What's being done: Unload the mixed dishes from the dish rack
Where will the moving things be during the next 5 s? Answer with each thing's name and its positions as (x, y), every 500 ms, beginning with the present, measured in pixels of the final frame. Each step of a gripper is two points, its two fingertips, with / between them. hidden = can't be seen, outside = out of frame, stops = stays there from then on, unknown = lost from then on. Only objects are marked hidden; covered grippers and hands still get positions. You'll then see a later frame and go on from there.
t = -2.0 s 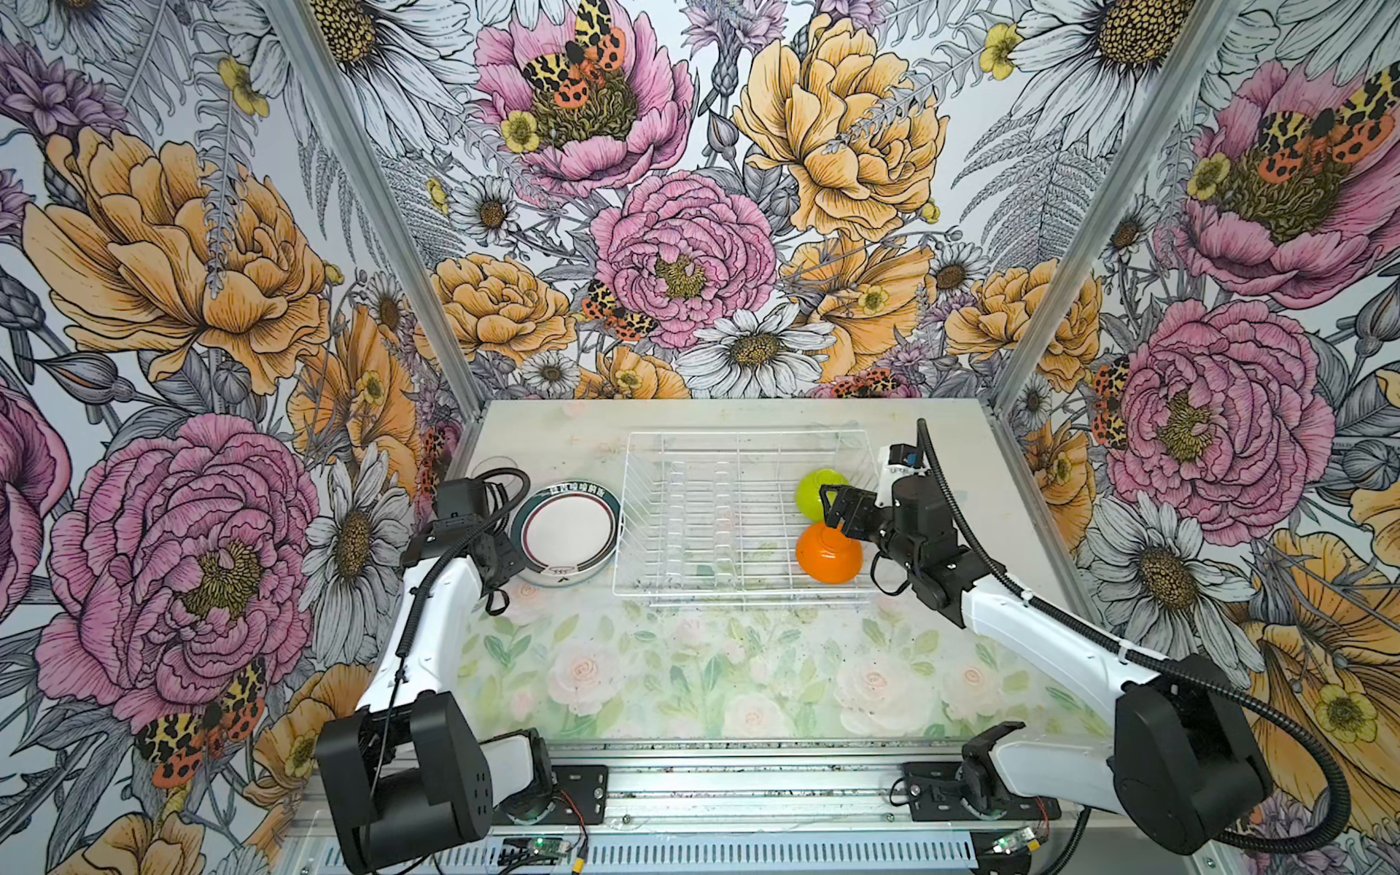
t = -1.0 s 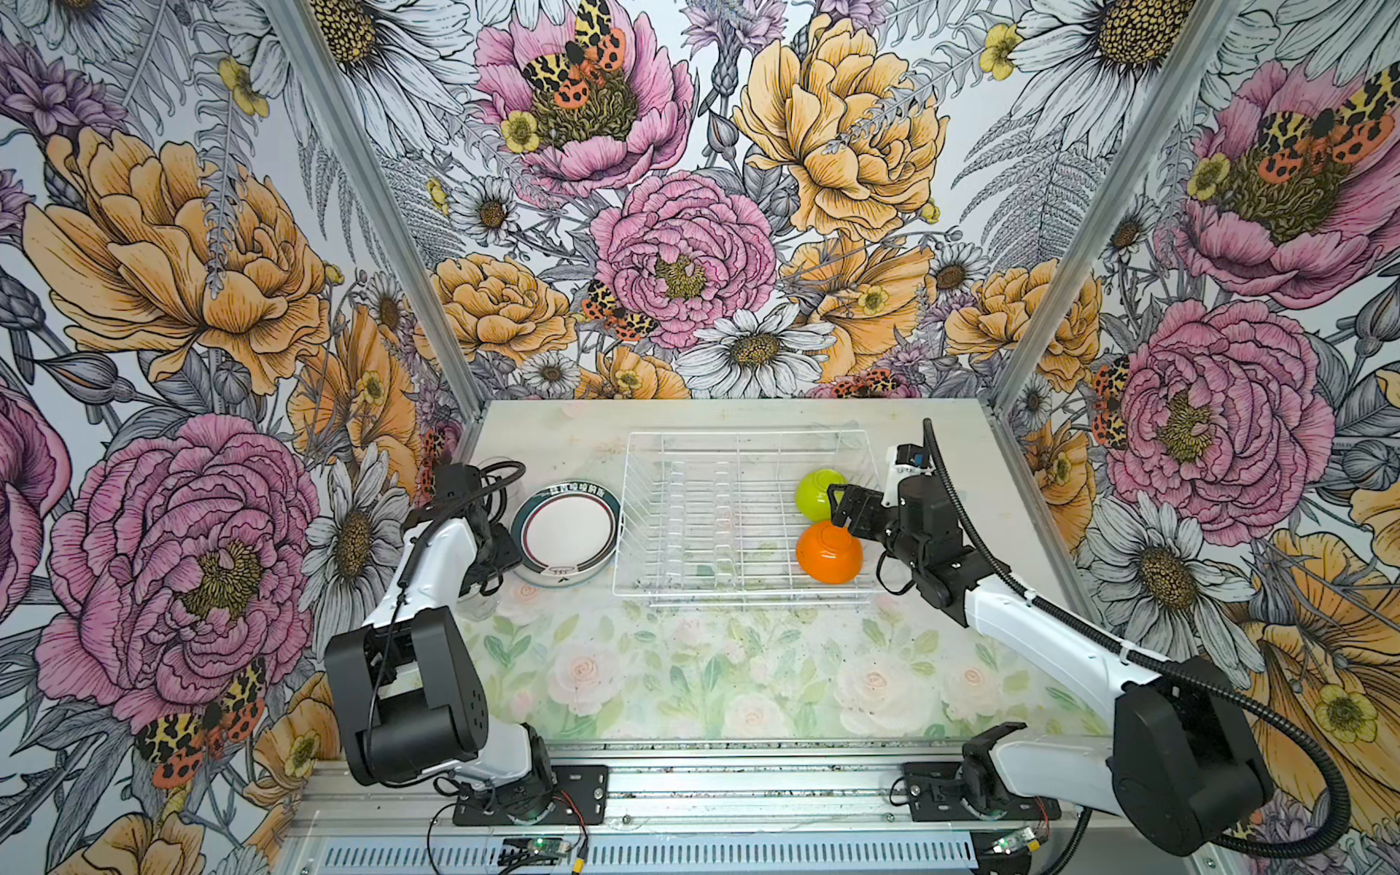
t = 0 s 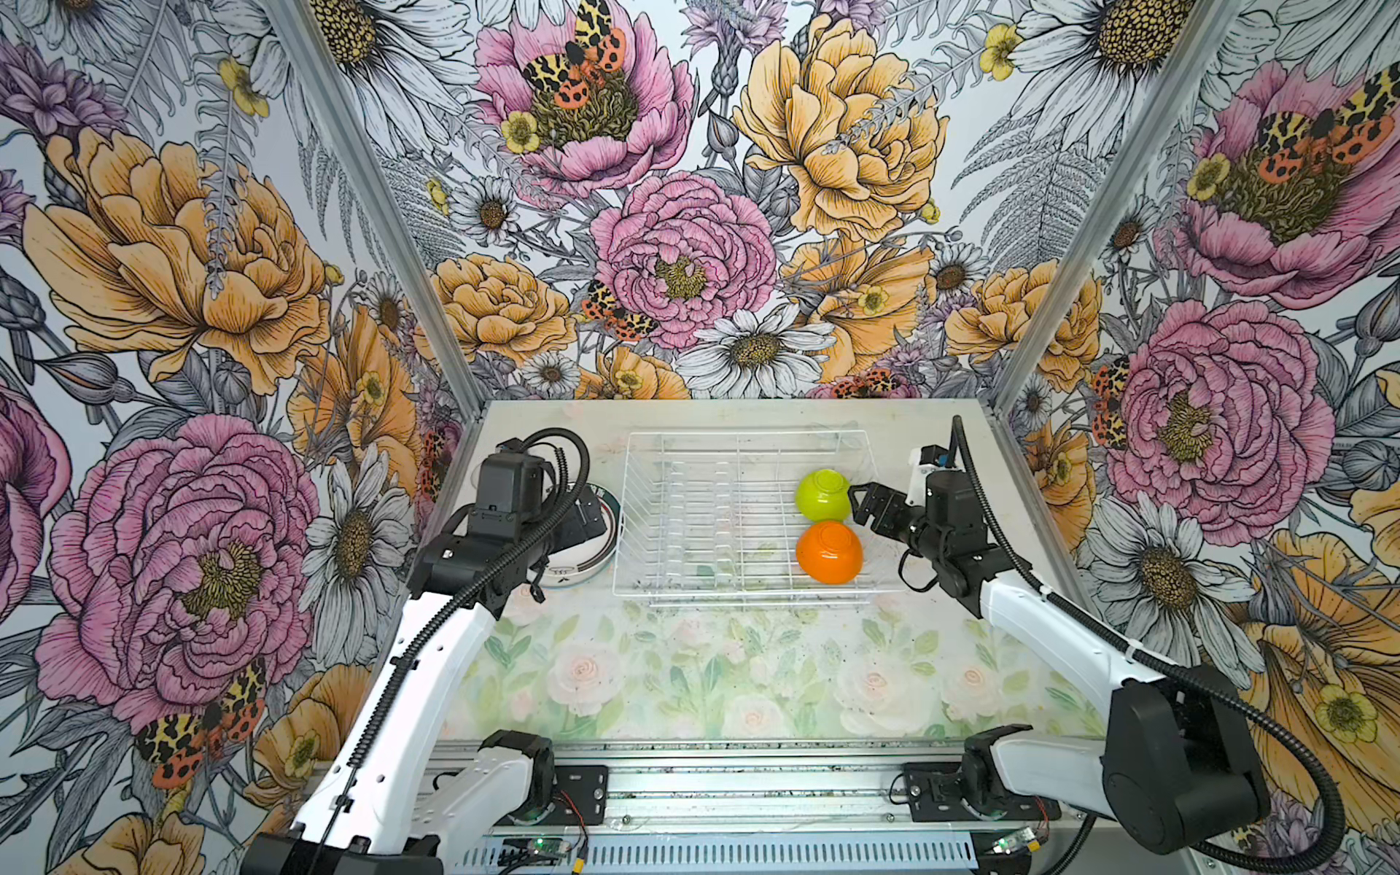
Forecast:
orange bowl with white inside: (829, 553) (829, 553) (829, 553) (830, 553) (831, 552) (833, 551) (840, 546) (842, 542) (838, 534) (828, 497) (739, 462)
left gripper: (604, 529)/(595, 503) (707, 518)/(707, 488) (769, 526)/(769, 504) (805, 531)/(806, 514) (816, 534)/(821, 518) (828, 537)/(836, 522) (829, 534)/(841, 520) (832, 535)/(847, 518) (833, 528)/(849, 514) (829, 499)/(845, 483) (747, 472)/(761, 453)
right gripper: (849, 488)/(855, 521) (868, 494)/(875, 523) (861, 508)/(871, 535) (857, 515)/(868, 542) stops

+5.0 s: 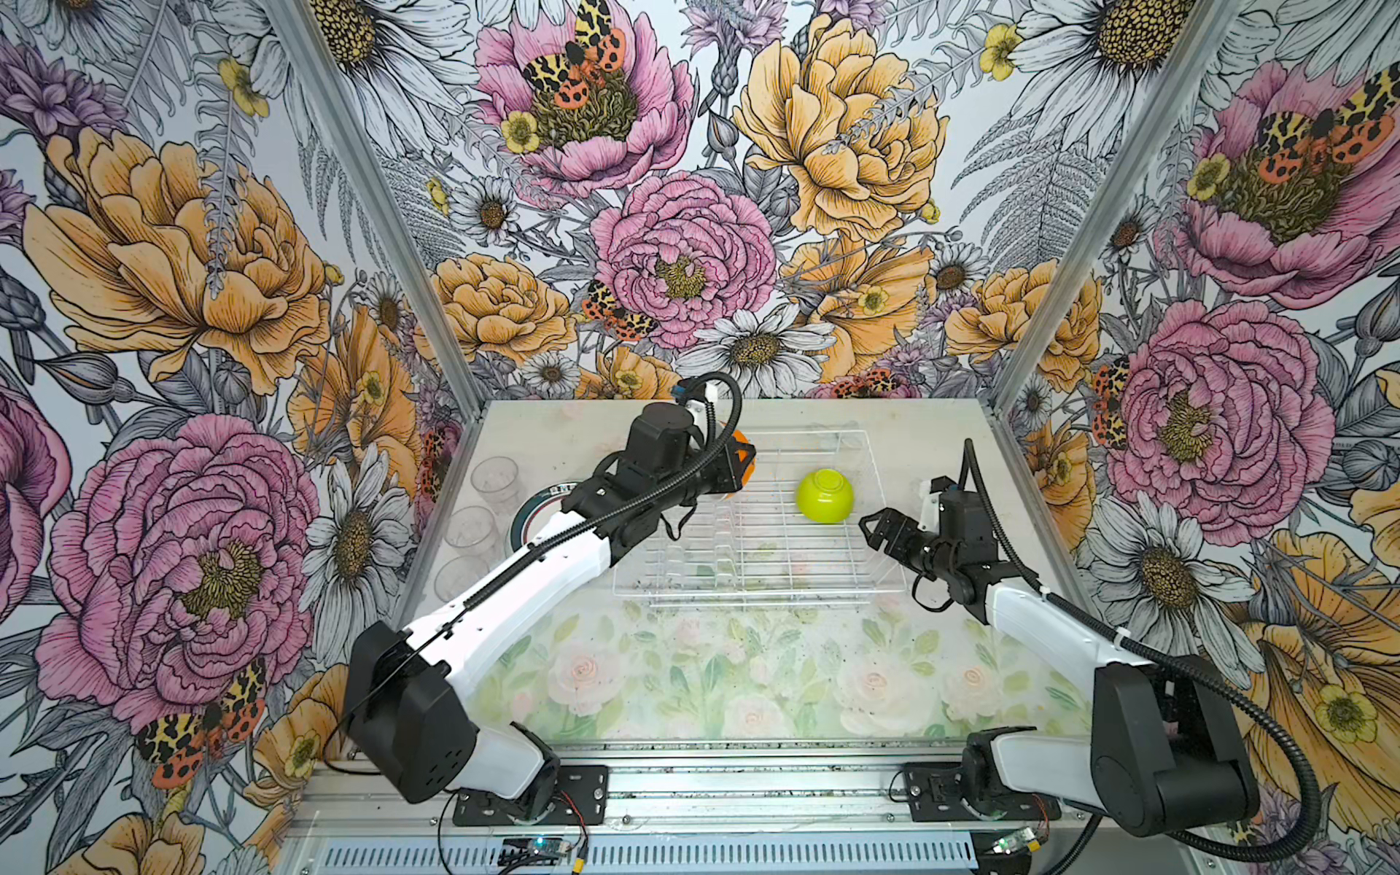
orange bowl with white inside: (733, 459) hidden (560, 604) (559, 609) (558, 617) (562, 621) (573, 621) (582, 618) stops
left gripper: (742, 470)/(755, 451) (651, 527)/(655, 504) (603, 581)/(598, 562) (595, 607)/(585, 594) (593, 615)/(582, 604) (595, 617)/(584, 610) (599, 615)/(588, 610) (605, 602)/(587, 599) (601, 582)/(590, 564) (630, 545)/(632, 512) (713, 521)/(720, 490)

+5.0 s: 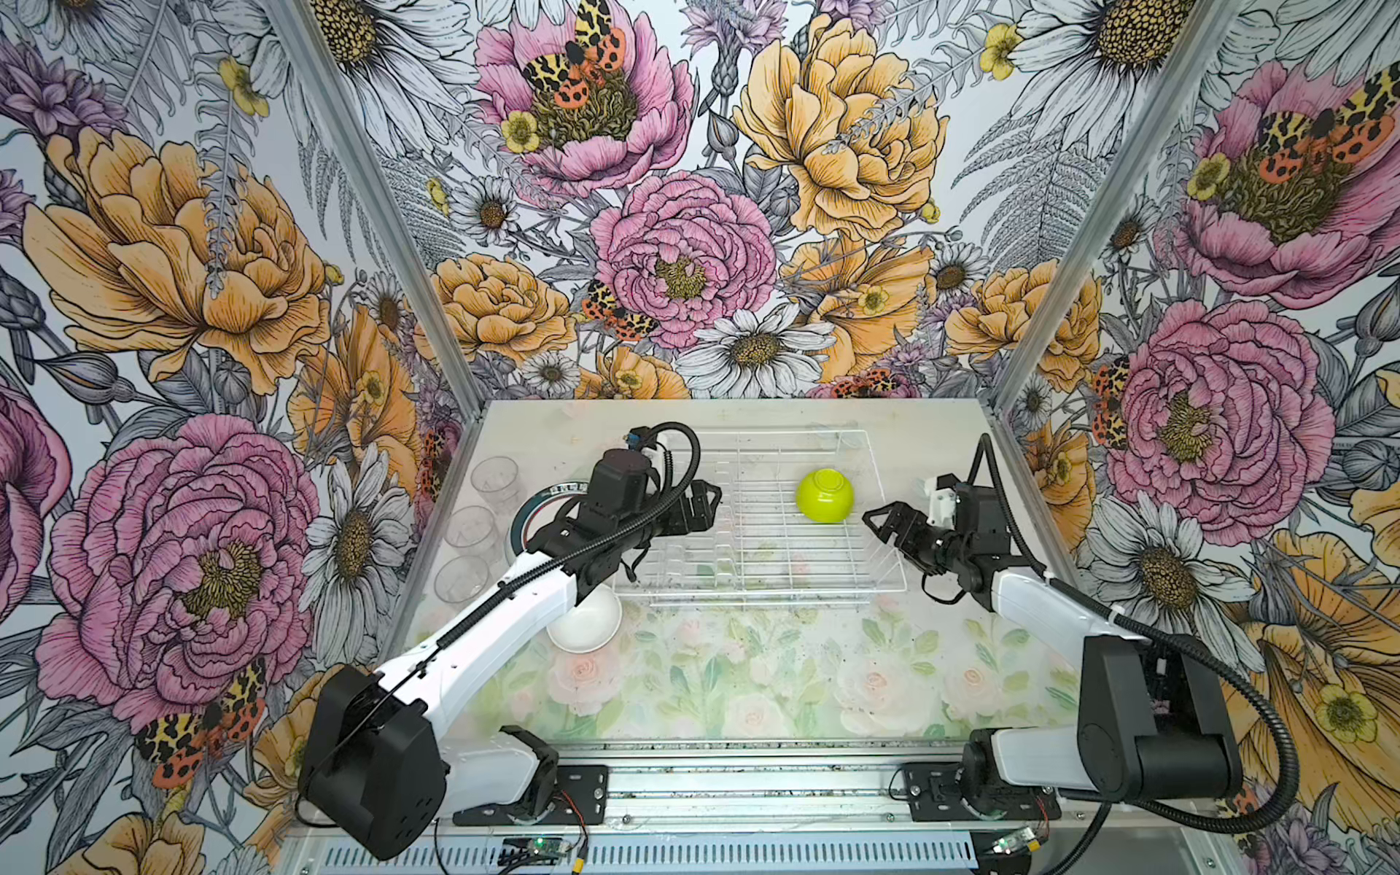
lime green bowl: (825, 494) (825, 494) (825, 494) (825, 494) (825, 494) (827, 494) (831, 497) (837, 498) stops
left gripper: (713, 521)/(720, 490) (779, 505)/(787, 481) (798, 503)/(805, 486) (814, 497)/(820, 479) (818, 489)/(828, 472) (822, 486)/(836, 470) (825, 486)/(838, 470) (825, 484)/(840, 467) (835, 486)/(856, 467) stops
right gripper: (862, 516)/(884, 540) (862, 523)/(888, 549) (873, 529)/(897, 560) (873, 542)/(897, 573) stops

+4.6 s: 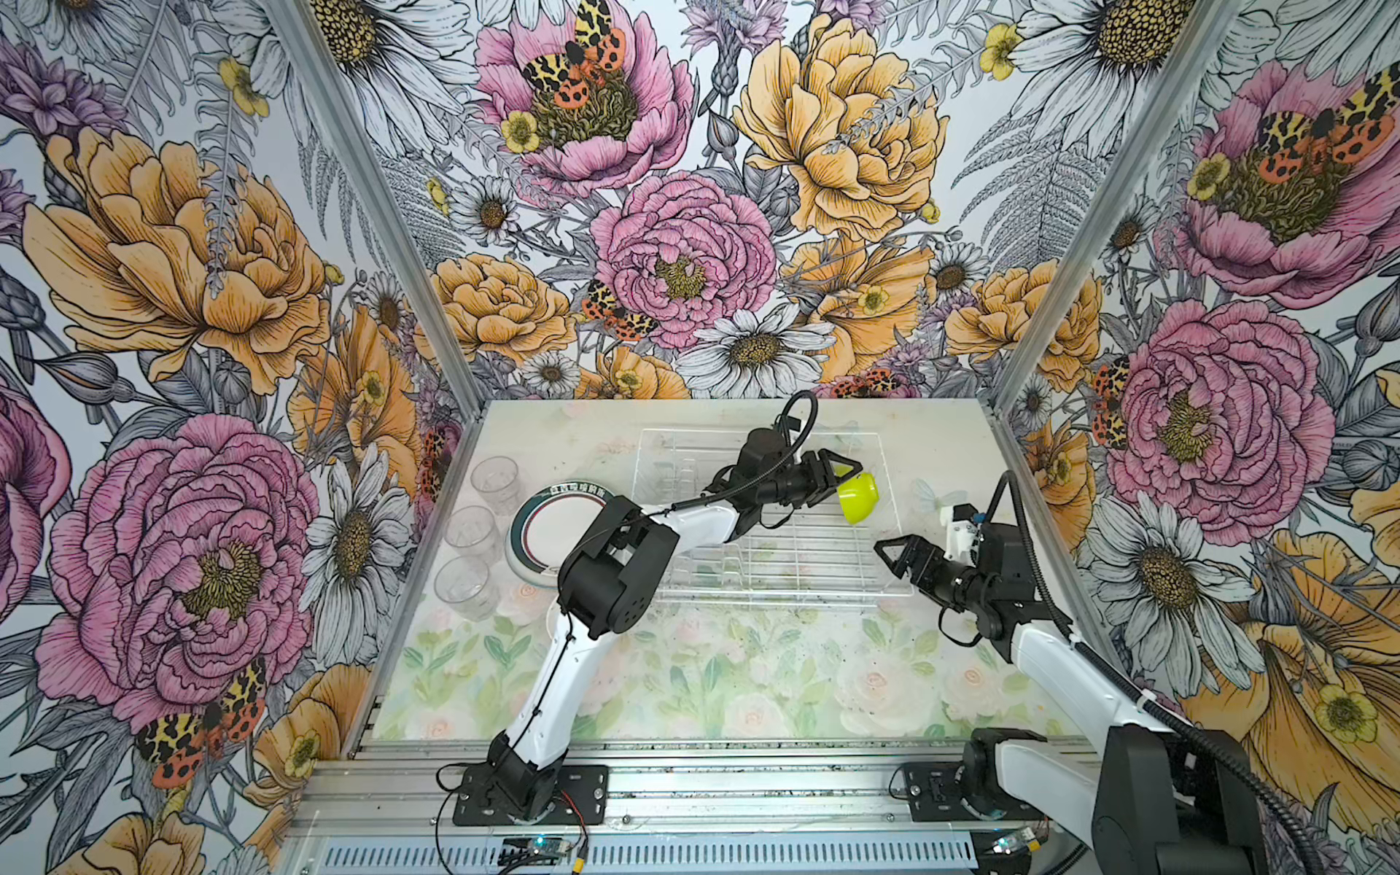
lime green bowl: (855, 494) (844, 499) (836, 501) (841, 506) (847, 510) (851, 513) (849, 508) (833, 471) (748, 475) (646, 491) (591, 536)
left gripper: (838, 488)/(862, 466) (840, 494)/(862, 477) (836, 503)/(857, 490) (834, 507)/(850, 494) (833, 511)/(843, 498) (831, 514)/(838, 500) (831, 512)/(838, 497) (810, 479)/(819, 465) (725, 489)/(733, 473) (624, 512)/(633, 493) (571, 560)/(577, 542)
right gripper: (875, 545)/(897, 575) (875, 545)/(897, 575) (875, 547)/(897, 577) (874, 548)/(897, 578) (873, 548)/(897, 579) (873, 549)/(897, 580) (875, 549)/(897, 580) (882, 544)/(902, 573) (892, 533)/(910, 565) (903, 521)/(919, 557) (909, 527)/(924, 563)

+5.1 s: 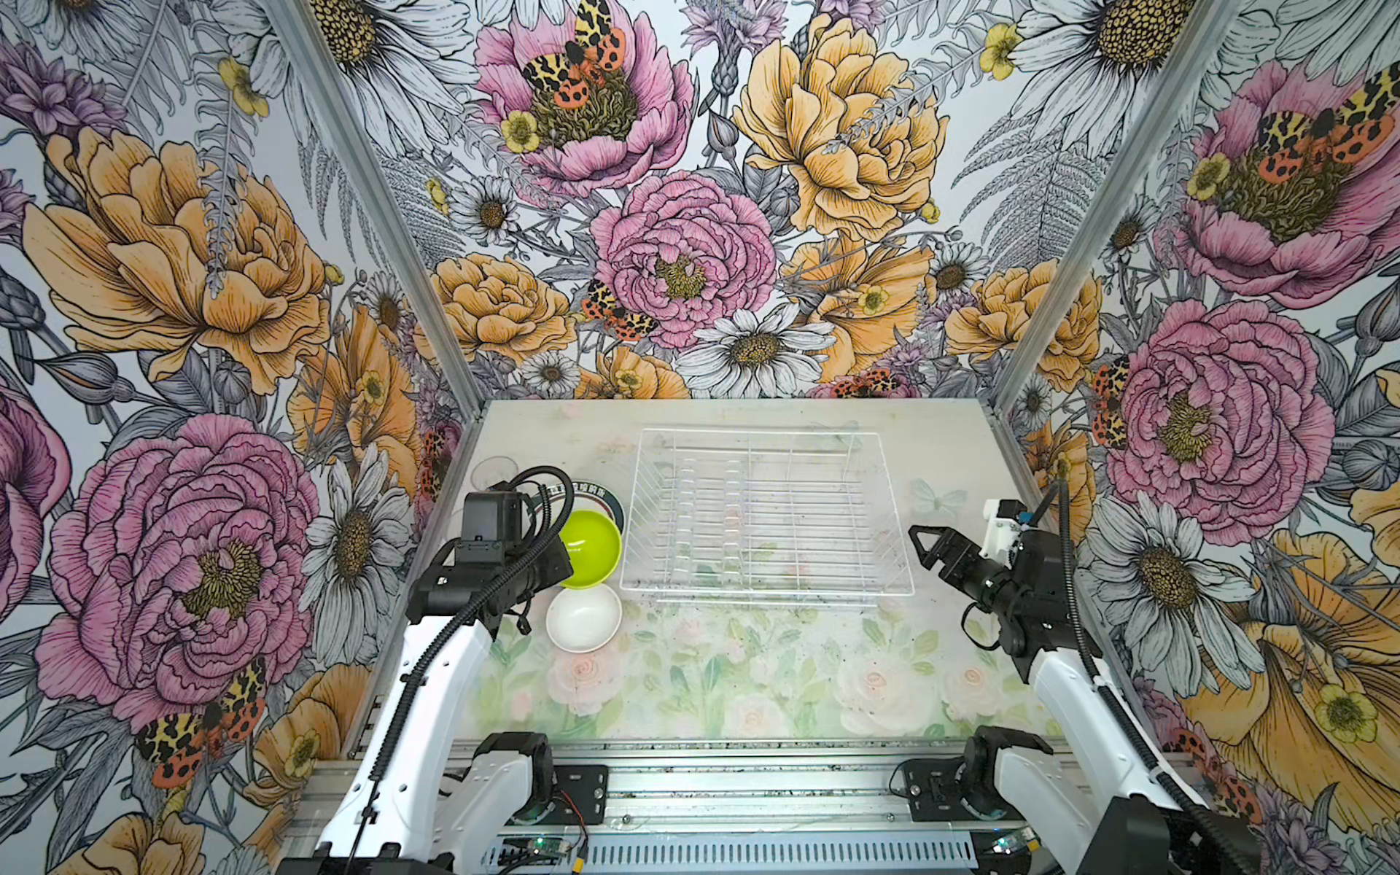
lime green bowl: (582, 547) (580, 562) (581, 582) (584, 595) (585, 606) stops
left gripper: (562, 571)/(569, 553) (563, 584)/(571, 568) (565, 602)/(574, 586) (570, 606)/(578, 589) (577, 585)/(568, 561) (580, 560)/(558, 530) (571, 516)/(549, 489) (567, 524)/(547, 496) (567, 534)/(547, 506) (567, 528)/(547, 502) (579, 522)/(568, 503)
right gripper: (910, 529)/(925, 564) (917, 529)/(933, 567) (922, 530)/(937, 567) (925, 532)/(941, 569) (925, 533)/(941, 569) (934, 530)/(945, 566) (976, 511)/(965, 550) (979, 514)/(962, 549) (971, 515)/(952, 547) (958, 507)/(943, 538) (916, 504)/(911, 539)

